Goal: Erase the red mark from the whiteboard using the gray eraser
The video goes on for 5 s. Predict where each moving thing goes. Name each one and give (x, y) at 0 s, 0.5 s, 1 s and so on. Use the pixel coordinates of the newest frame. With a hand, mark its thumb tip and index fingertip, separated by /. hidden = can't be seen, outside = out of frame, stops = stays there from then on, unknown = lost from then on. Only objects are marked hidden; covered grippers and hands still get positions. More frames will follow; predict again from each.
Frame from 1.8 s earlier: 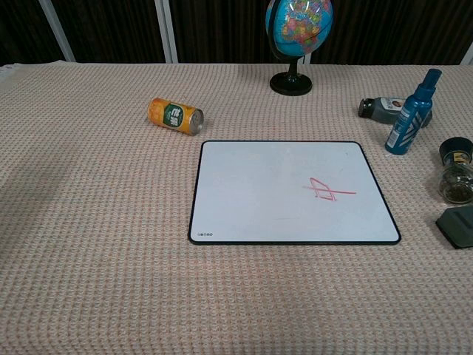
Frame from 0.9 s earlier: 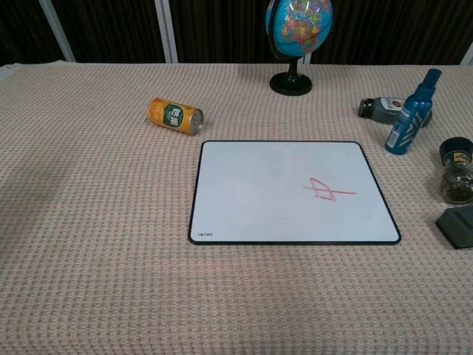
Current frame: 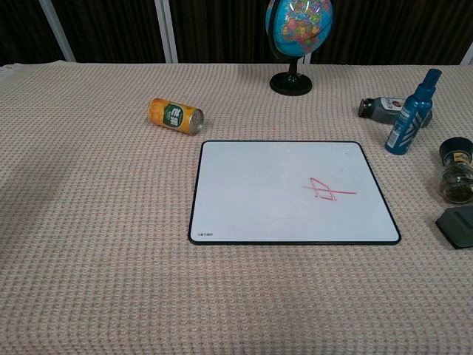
gray eraser: (472, 226) (472, 226) (472, 226) (472, 226) (471, 226) (470, 226) (467, 192) (424, 167) (382, 171) (356, 171) (328, 162)
right robot hand: outside (472, 207)/(466, 170) (472, 228)/(472, 192) (472, 235)/(469, 204) (472, 235)/(461, 207) (472, 235)/(462, 208) (472, 199)/(459, 174) (428, 175)/(410, 150) (383, 179)/(367, 154) (356, 179)/(341, 155) (326, 170)/(313, 147)

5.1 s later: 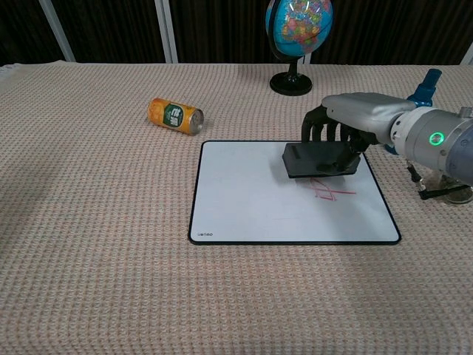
gray eraser: (321, 159) (311, 172) (311, 186) (328, 197) (323, 178) (312, 162) (326, 174) (343, 198) (358, 190) (408, 154) (467, 178)
right robot hand: (318, 168)/(305, 144) (308, 181)/(294, 158) (310, 197)/(295, 172) (328, 209)/(310, 183) (320, 189)/(306, 164) (308, 171)/(296, 148) (324, 185)/(310, 160) (342, 211)/(324, 183) (357, 202)/(338, 175) (408, 164)/(391, 137) (472, 186)/(455, 157)

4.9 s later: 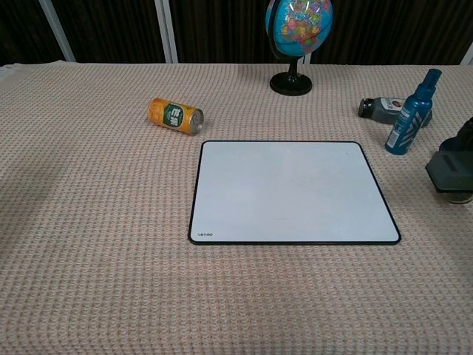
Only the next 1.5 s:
gray eraser: (466, 172) (469, 202) (469, 227) (463, 226)
right robot hand: (472, 180)/(457, 152) (472, 209)/(449, 177) (472, 219)/(447, 180) (472, 163)/(461, 118)

